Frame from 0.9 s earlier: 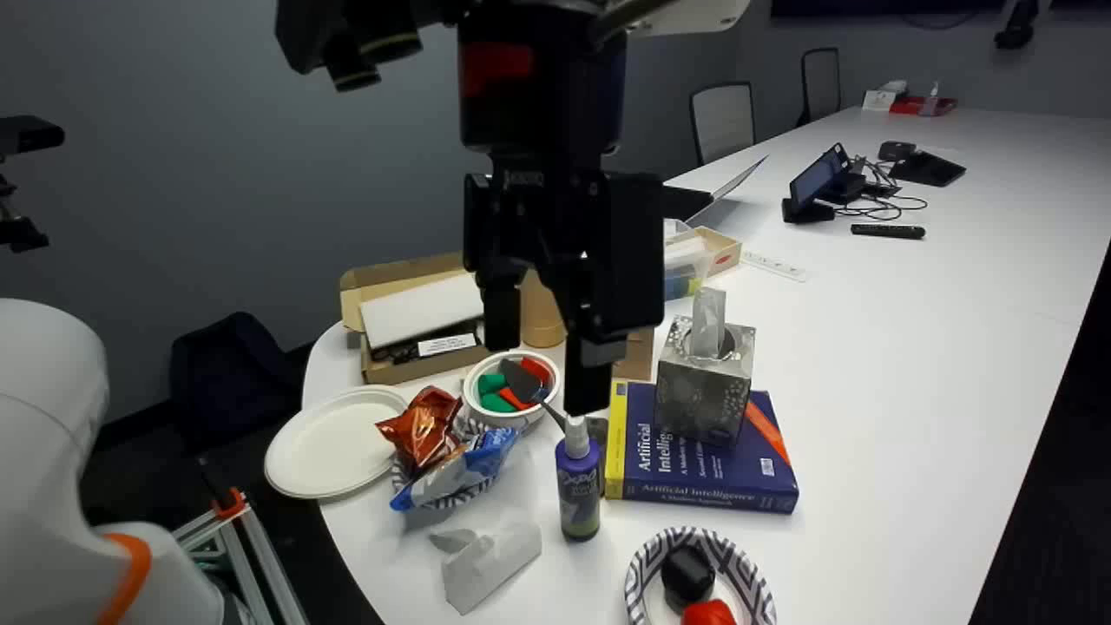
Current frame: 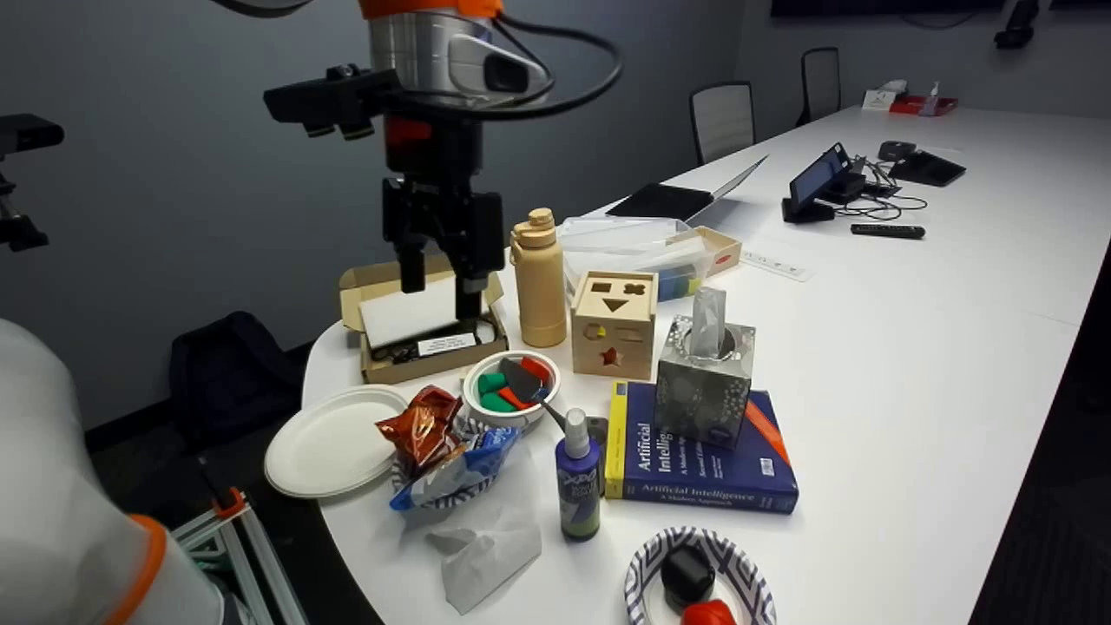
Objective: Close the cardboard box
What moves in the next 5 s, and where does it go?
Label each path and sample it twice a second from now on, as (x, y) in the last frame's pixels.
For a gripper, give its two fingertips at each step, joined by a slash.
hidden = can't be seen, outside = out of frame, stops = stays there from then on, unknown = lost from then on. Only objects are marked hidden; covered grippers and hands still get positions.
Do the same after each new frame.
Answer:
gripper: (472, 321)/(419, 297) (408, 287)/(378, 273) (409, 267)/(386, 257) (402, 270)/(383, 261) (397, 265)/(380, 255) (397, 262)/(381, 251) (405, 261)/(391, 248) (406, 271)/(394, 258) (398, 283)/(387, 271) (401, 293)/(389, 283) (415, 292)/(402, 285)

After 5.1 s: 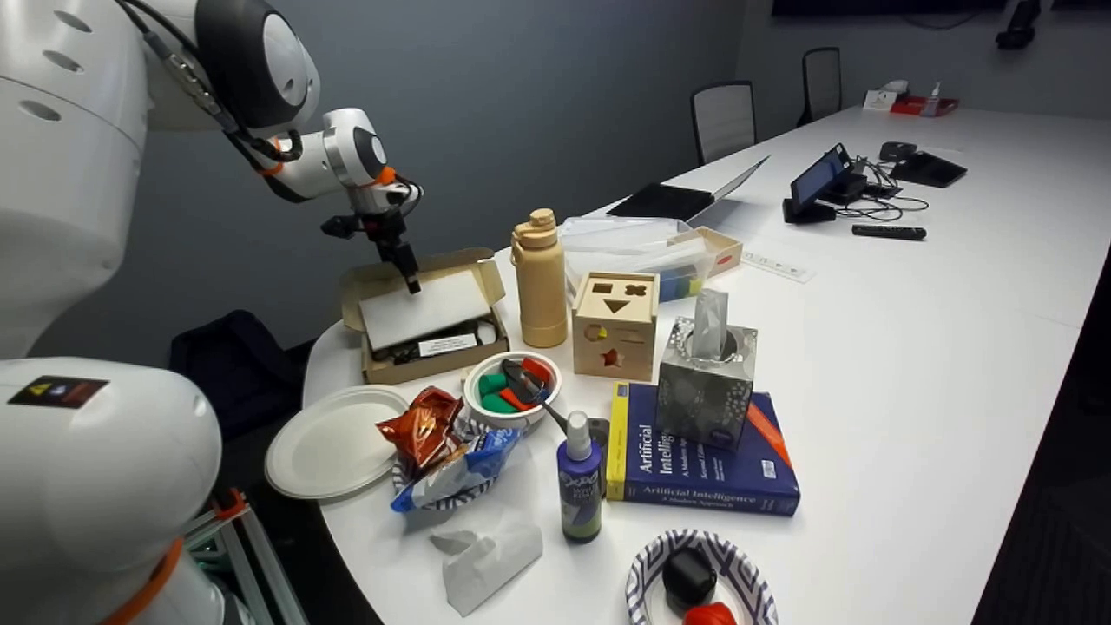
brown cardboard box: (427, 319) (425, 316) (425, 313) (426, 316) (429, 325) (432, 337) (432, 344) (430, 348) (428, 349) stops
gripper: (417, 290)/(404, 285) (427, 279)/(413, 277) (440, 268)/(428, 268) (446, 267)/(437, 270) (457, 267)/(450, 272) (462, 289)/(451, 297) (451, 313)/(438, 321) (447, 337)/(433, 341) (447, 351)/(433, 354) (443, 356)/(428, 359) (441, 361)/(425, 363)

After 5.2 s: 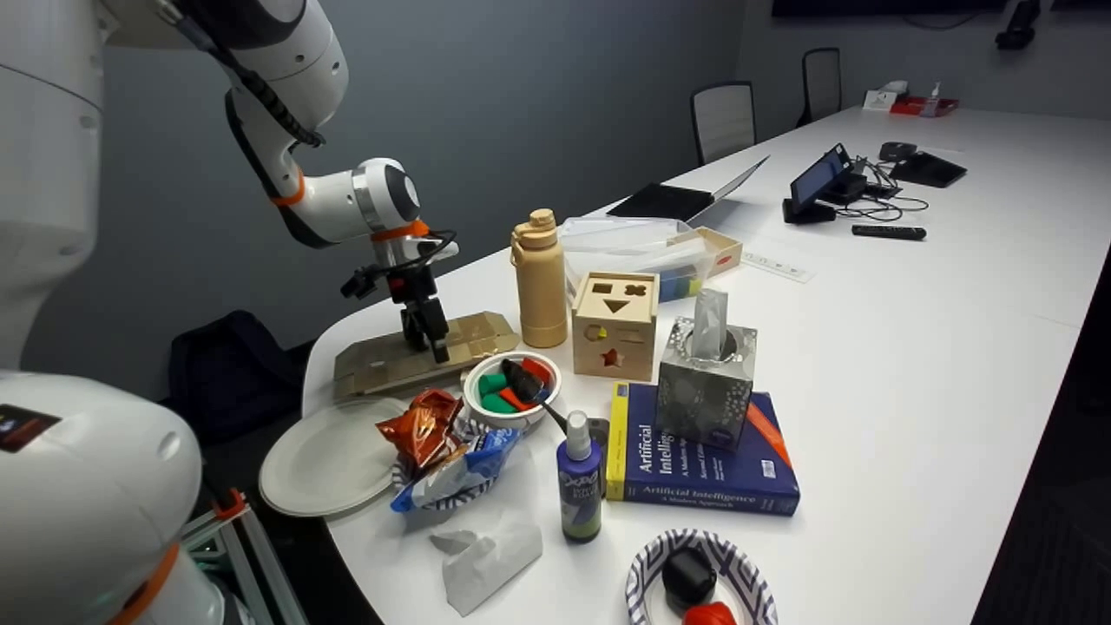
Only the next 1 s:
gripper: (445, 360)/(429, 362) (458, 338)/(443, 339) (456, 305)/(443, 305)

